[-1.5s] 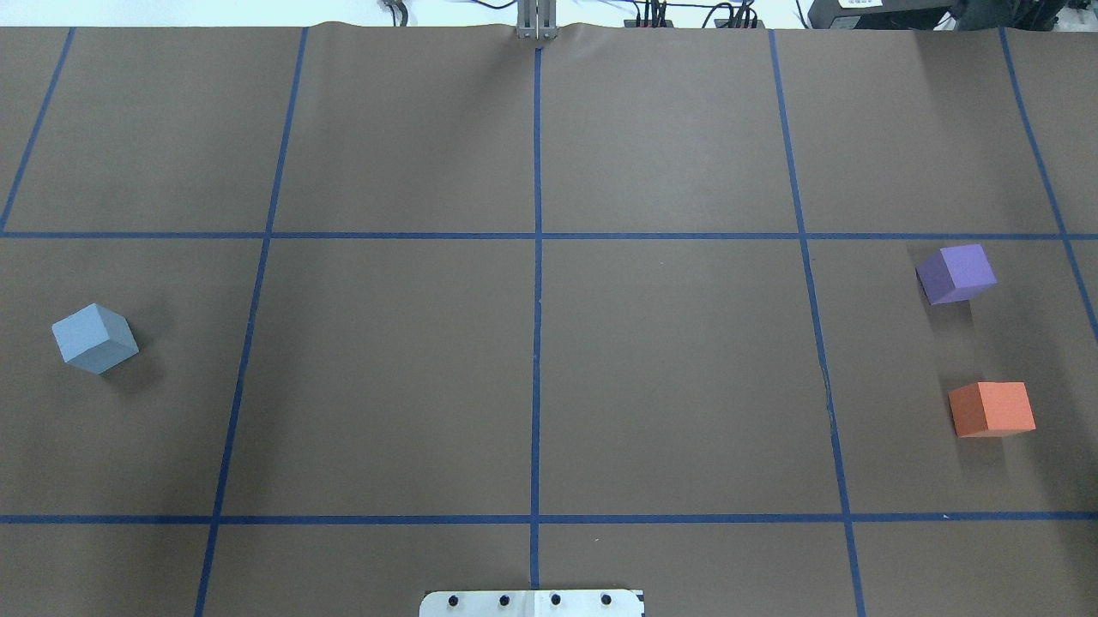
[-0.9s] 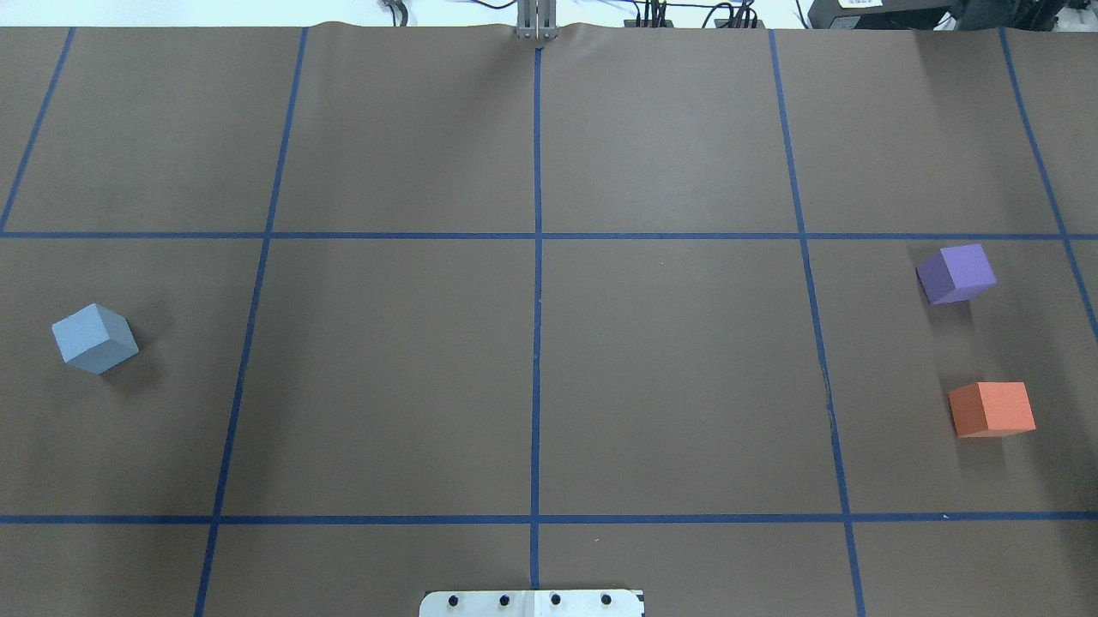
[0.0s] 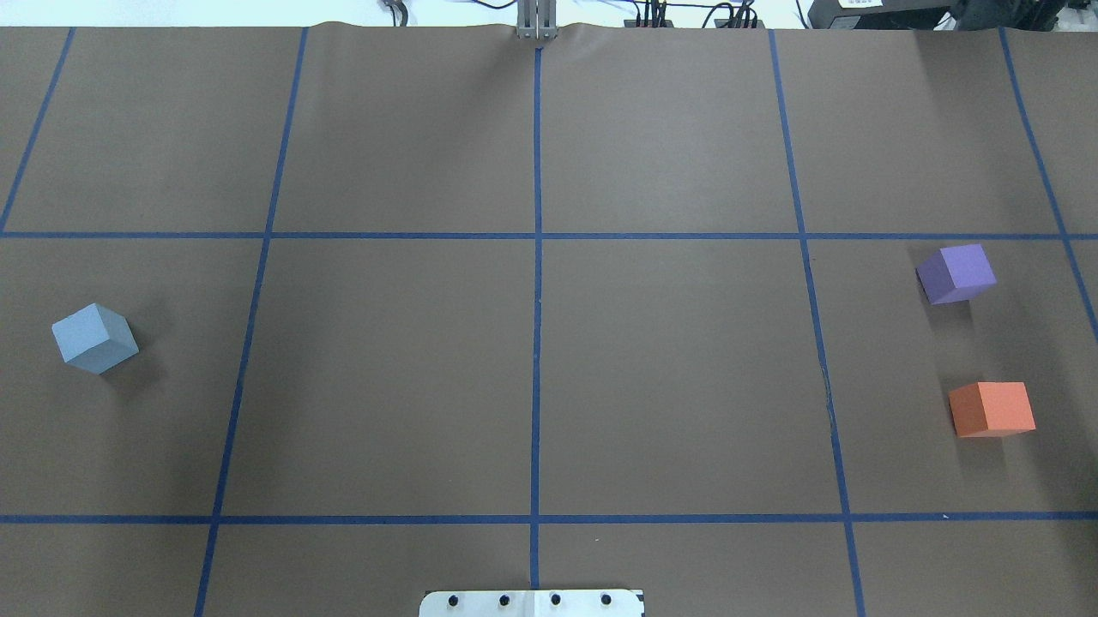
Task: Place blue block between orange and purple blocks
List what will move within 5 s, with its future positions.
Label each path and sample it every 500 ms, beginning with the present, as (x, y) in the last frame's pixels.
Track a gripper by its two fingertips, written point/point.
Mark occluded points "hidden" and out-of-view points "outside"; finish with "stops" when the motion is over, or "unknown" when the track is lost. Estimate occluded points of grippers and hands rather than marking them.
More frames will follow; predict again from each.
light blue block: (94, 339) (94, 339) (94, 339) (94, 339) (94, 339) (94, 339) (110, 343) (132, 346) (300, 327) (448, 328) (527, 319)
robot's left gripper: outside outside outside/(8, 293) (18, 299)/(46, 352) (41, 313)/(68, 365) (71, 313)/(98, 361) (87, 325)/(109, 361) (125, 334)/(144, 357) (281, 321)/(308, 334) (464, 332)/(500, 336) (504, 318)/(551, 320)

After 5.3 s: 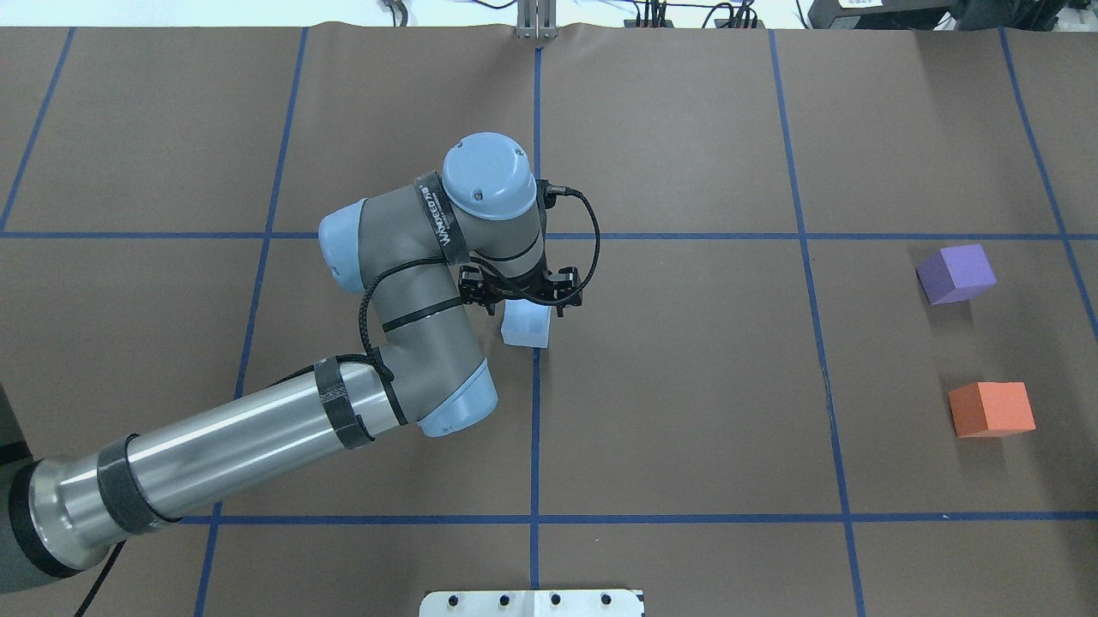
light blue block: (527, 319) (527, 319) (527, 319) (527, 319) (527, 319) (527, 319) (527, 319) (527, 319) (527, 319) (558, 298) (626, 263)
robot's left gripper: (496, 307)/(557, 309) (469, 257)/(539, 259) (271, 167)/(347, 175) outside/(58, 182) outside outside outside outside outside outside outside
robot's right gripper: outside outside outside outside (845, 224)/(905, 214) (601, 261)/(672, 256) (511, 276)/(580, 275) (492, 301)/(557, 301) (500, 315)/(563, 315) (515, 316)/(553, 316) (601, 258)/(641, 258)

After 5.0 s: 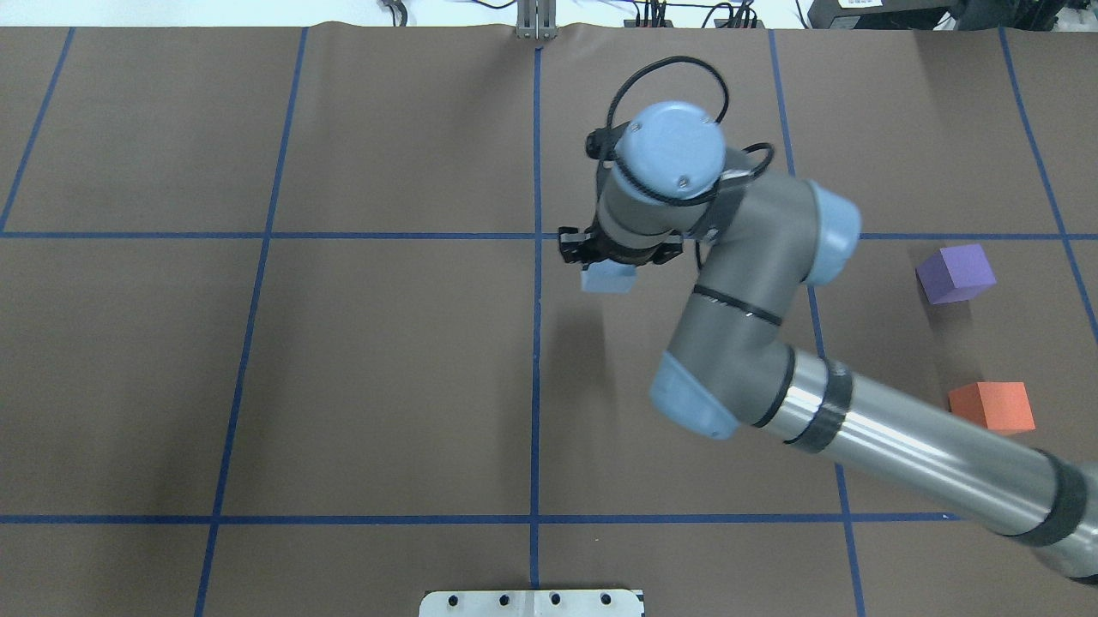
light blue block: (609, 264) (790, 251) (953, 249) (1014, 300) (1016, 325) (1000, 335) (984, 346) stops
robot's right gripper: (586, 265)/(626, 265) (765, 212)/(807, 208) (937, 254)/(978, 247) (995, 305)/(1035, 300) (995, 328)/(1035, 325) (968, 347)/(1007, 344) (962, 350)/(1001, 347) (960, 335)/(1020, 330) (1071, 296)/outside outside outside

